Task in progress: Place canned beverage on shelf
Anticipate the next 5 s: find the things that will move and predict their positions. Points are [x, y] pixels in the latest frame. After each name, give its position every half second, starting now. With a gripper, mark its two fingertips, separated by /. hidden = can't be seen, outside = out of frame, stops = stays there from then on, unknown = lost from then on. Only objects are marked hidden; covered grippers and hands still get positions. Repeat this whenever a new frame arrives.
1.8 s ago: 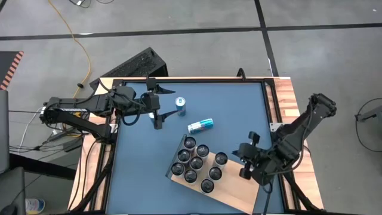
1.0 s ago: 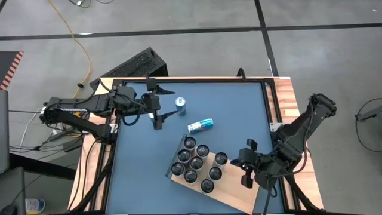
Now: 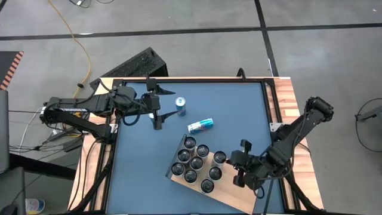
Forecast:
robot's left gripper: [175, 93]/[178, 110] [175, 93]/[178, 110] [175, 93]/[178, 110] [175, 93]/[178, 110] [175, 93]/[178, 110] [175, 93]/[178, 110] [175, 94]/[178, 111] [175, 93]/[178, 110] [166, 84]/[169, 98] [171, 87]/[174, 100] [170, 83]/[172, 95]
robot's right gripper: [226, 162]/[226, 162] [226, 158]/[226, 158] [226, 175]/[226, 175] [221, 181]/[221, 181] [221, 176]/[221, 176] [220, 187]/[220, 187] [220, 184]/[220, 184] [228, 165]/[228, 165] [243, 140]/[243, 139] [238, 113]/[244, 104] [209, 87]/[213, 77]

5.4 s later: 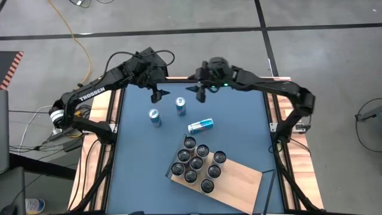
slim blue and silver can: [181, 106] [181, 106] [181, 106] [181, 106] [181, 106] [182, 104] [202, 102] [231, 119] [235, 155] [231, 186] [228, 188]
robot's right gripper: [186, 87]/[188, 78] [179, 105]/[180, 93] [179, 107]/[179, 95] [177, 110]/[178, 98] [177, 108]/[179, 97] [179, 106]/[180, 99] [195, 100]/[196, 92] [235, 115]/[239, 107] [240, 157]/[245, 150] [227, 188]/[232, 179] [224, 191]/[228, 182]

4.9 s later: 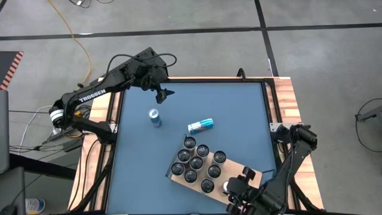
robot's right gripper: [224, 190]/[228, 181] [222, 191]/[226, 181] [221, 194]/[225, 183] [220, 196]/[226, 181] [221, 197]/[226, 180] [229, 177]/[234, 159] [234, 112]/[244, 96] [219, 96]/[224, 81] [219, 106]/[224, 94] [207, 118]/[206, 105] [206, 124]/[204, 112]

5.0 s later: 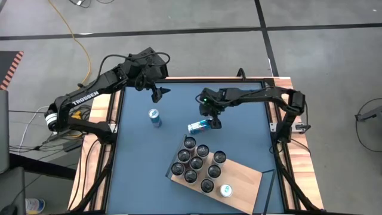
robot's right gripper: [206, 124]/[204, 112] [205, 126]/[203, 114] [198, 127]/[195, 114] [189, 123]/[187, 110] [186, 128]/[185, 115] [185, 129]/[184, 116] [185, 128]/[184, 115] [184, 125]/[184, 111] [193, 116]/[194, 106] [199, 127]/[198, 117] [200, 132]/[199, 123]

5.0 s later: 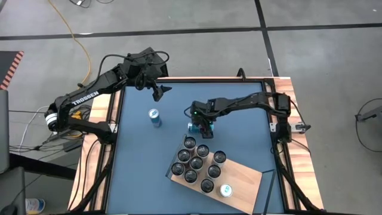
slim blue and silver can: [201, 128] [201, 126] [193, 113] [213, 109] [226, 109] [215, 107] [204, 106] [201, 105] [199, 105] [198, 101] [197, 92]
robot's left gripper: [166, 77]/[171, 88] [166, 77]/[171, 88] [167, 76]/[171, 88] [167, 76]/[172, 87] [174, 79]/[176, 90] [189, 89]/[189, 104] [193, 95]/[191, 109] [194, 94]/[193, 109] [194, 95]/[193, 107] [194, 96]/[193, 106] [195, 88]/[196, 98]
robot's right gripper: [200, 132]/[199, 123] [200, 129]/[199, 123] [191, 119]/[190, 112] [213, 103]/[212, 94] [232, 107]/[235, 99] [214, 112]/[215, 103] [204, 110]/[205, 101] [201, 108]/[202, 99] [199, 109]/[199, 100] [199, 110]/[200, 100] [218, 107]/[220, 93]

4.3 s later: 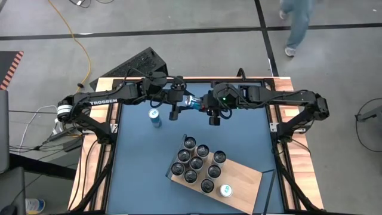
slim blue and silver can: [199, 105] [198, 95] [197, 86] [195, 80] [192, 85] [192, 91] [195, 93] [198, 95] [200, 97] [202, 99] [203, 101]
robot's left gripper: [194, 97]/[193, 107] [193, 92]/[194, 102] [199, 83]/[199, 94] [185, 74]/[184, 86] [184, 81]/[183, 94] [184, 85]/[183, 98] [189, 88]/[187, 101] [191, 90]/[190, 102] [193, 92]/[191, 104] stops
robot's right gripper: [199, 109]/[199, 100] [205, 107]/[207, 93] [236, 112]/[237, 97] [250, 101]/[254, 87] [217, 94]/[223, 80] [198, 103]/[200, 86] [220, 98]/[225, 81] [211, 105]/[215, 89] [214, 103]/[219, 86] [212, 107]/[216, 90] [212, 106]/[215, 93]

